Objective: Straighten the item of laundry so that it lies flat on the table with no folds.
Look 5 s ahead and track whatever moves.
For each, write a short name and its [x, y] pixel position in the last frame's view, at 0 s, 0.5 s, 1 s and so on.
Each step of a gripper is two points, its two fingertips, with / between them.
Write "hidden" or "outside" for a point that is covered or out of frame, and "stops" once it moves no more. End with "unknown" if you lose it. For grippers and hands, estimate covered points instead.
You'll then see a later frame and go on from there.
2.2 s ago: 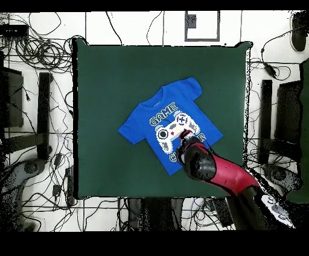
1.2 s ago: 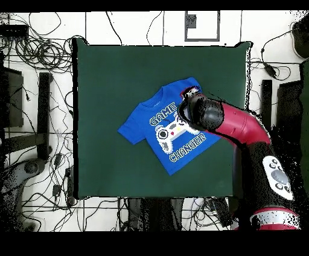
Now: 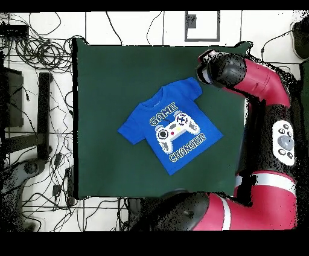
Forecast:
gripper: [210, 58]/[215, 67] [208, 61]/[213, 70] [208, 61]/[213, 70] [208, 61]/[213, 70] [208, 61]/[213, 70] [207, 62]/[213, 71] [207, 62]/[212, 71] [206, 59]/[211, 68] [204, 57]/[209, 66] [203, 56]/[207, 65] [196, 59]/[200, 68]

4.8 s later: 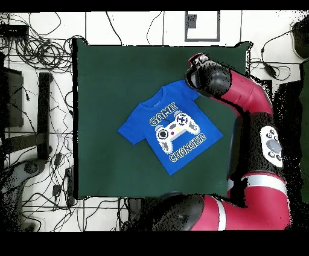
gripper: [200, 59]/[204, 68] [190, 58]/[194, 67] [185, 56]/[189, 66] [184, 58]/[188, 66] [176, 66]/[180, 74] [175, 67]/[179, 75] [180, 62]/[184, 71] [185, 53]/[190, 62] [192, 55]/[196, 64] [198, 58]/[202, 67] [197, 60]/[201, 68]

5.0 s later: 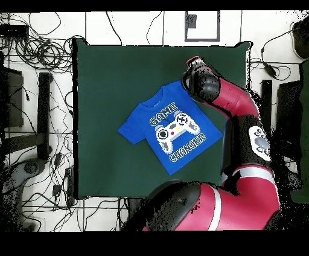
gripper: [197, 60]/[201, 68] [194, 65]/[197, 74] [192, 70]/[196, 78] [194, 71]/[198, 79] [194, 72]/[198, 80] [195, 72]/[198, 80] [195, 71]/[198, 79] [194, 72]/[198, 80] [194, 69]/[198, 78] [191, 69]/[195, 77] [189, 73]/[193, 81]

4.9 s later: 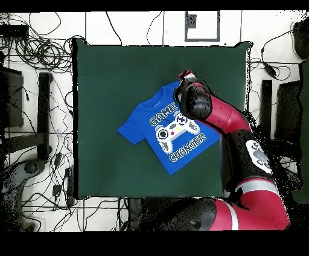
gripper: [189, 72]/[193, 81] [189, 76]/[193, 84] [186, 81]/[189, 89] [186, 80]/[189, 88] [183, 78]/[186, 86] [180, 72]/[184, 79] [180, 66]/[184, 74] [182, 64]/[186, 72] [182, 64]/[186, 72] [183, 66]/[187, 73] [191, 71]/[195, 79]

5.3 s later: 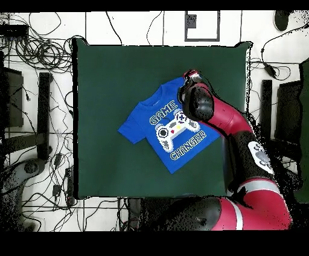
gripper: [194, 70]/[198, 79] [193, 68]/[197, 76] [193, 69]/[196, 77] [192, 69]/[196, 77] [189, 74]/[193, 82] [186, 79]/[189, 87] [186, 78]/[190, 86] [190, 71]/[194, 79] stops

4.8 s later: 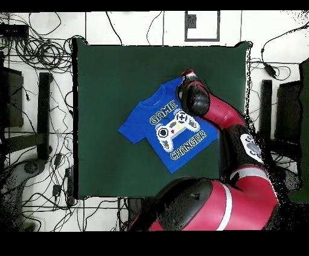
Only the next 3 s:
gripper: [191, 70]/[194, 78] [193, 70]/[196, 78] [201, 63]/[205, 72] [201, 62]/[205, 72] [206, 66]/[210, 75] [215, 71]/[219, 80] [219, 69]/[225, 77]

